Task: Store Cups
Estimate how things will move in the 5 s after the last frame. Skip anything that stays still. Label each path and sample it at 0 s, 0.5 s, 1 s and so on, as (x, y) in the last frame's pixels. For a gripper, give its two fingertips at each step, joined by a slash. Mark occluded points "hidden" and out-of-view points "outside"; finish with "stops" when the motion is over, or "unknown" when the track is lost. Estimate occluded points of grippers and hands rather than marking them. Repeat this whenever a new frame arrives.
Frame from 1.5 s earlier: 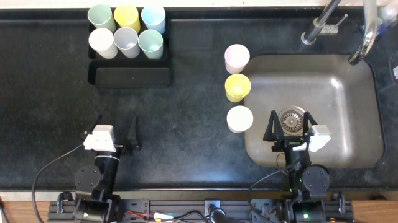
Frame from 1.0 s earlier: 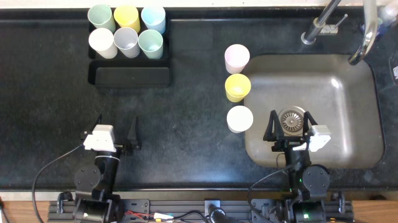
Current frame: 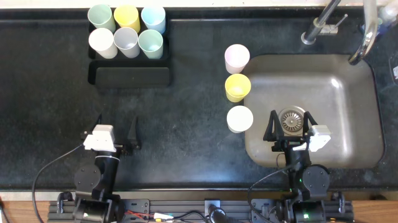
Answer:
pink cup: (237, 59) (237, 59) (237, 59) (237, 59) (237, 59) (237, 59) (236, 59) (194, 53) (124, 44) (97, 47) (99, 56)
left gripper: (101, 115)/(136, 116) (154, 88)/(188, 89) (207, 61)/(240, 61) (215, 59)/(240, 56) (216, 62)/(234, 57) (219, 62)/(231, 59) (223, 62)/(229, 61) (182, 59)/(185, 58) (111, 53)/(115, 51) (85, 56)/(88, 53) (88, 64)/(91, 61)

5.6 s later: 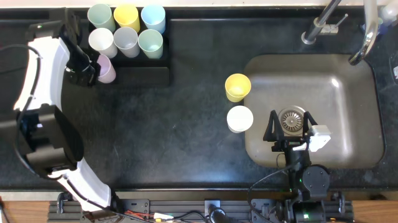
yellow cup: (238, 87) (238, 87) (238, 87) (238, 87) (237, 87) (236, 88) (230, 86) (194, 73) (127, 61) stops
left gripper: (92, 73)/(95, 71) (88, 80)/(101, 67) (111, 78)/(138, 63) (165, 81)/(193, 71) (214, 91)/(235, 84) (220, 92)/(231, 87) (219, 90)/(222, 88) (182, 79)/(185, 77) (115, 67)/(119, 65) stops

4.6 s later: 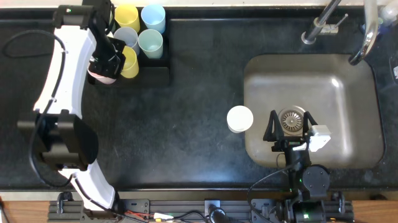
left gripper: (114, 68)/(118, 65) (117, 70)/(120, 68) (111, 76)/(120, 68) (101, 83)/(119, 67) (90, 91)/(118, 72) (80, 104)/(117, 102) (93, 112)/(130, 113) stops
right gripper: (274, 110)/(307, 111) (274, 110)/(307, 111) (274, 110)/(307, 111) (274, 110)/(307, 111) (274, 110)/(307, 111) (274, 110)/(307, 111) (274, 110)/(307, 111) (274, 110)/(307, 111) (274, 110)/(307, 111) (271, 118)/(304, 118) (264, 126)/(297, 124)

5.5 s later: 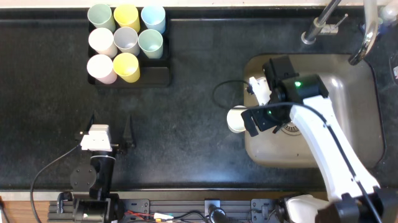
white cup: (239, 119) (239, 119) (239, 112) (228, 101) (174, 72) (163, 68) (162, 70) (161, 73) (160, 71) (159, 69) (158, 68)
right gripper: (247, 121)/(278, 111) (245, 115)/(262, 108) (246, 106)/(255, 102) (235, 94)/(238, 92) (180, 67)/(183, 64) (168, 62)/(171, 60) (167, 64)/(170, 61) (165, 65)/(168, 63) (162, 61)/(172, 56) (159, 56)/(178, 46) (178, 61)/(204, 52)

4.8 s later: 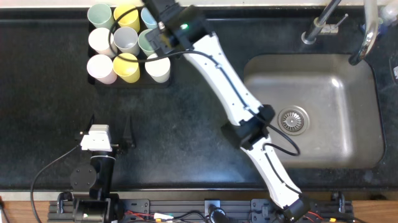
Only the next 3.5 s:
right gripper: (157, 53)/(181, 40) (208, 73)/(238, 69) (259, 92)/(295, 97) (299, 108)/(340, 120) (296, 114)/(333, 127) (313, 110)/(350, 128) (312, 107)/(345, 125) (282, 109)/(318, 113)

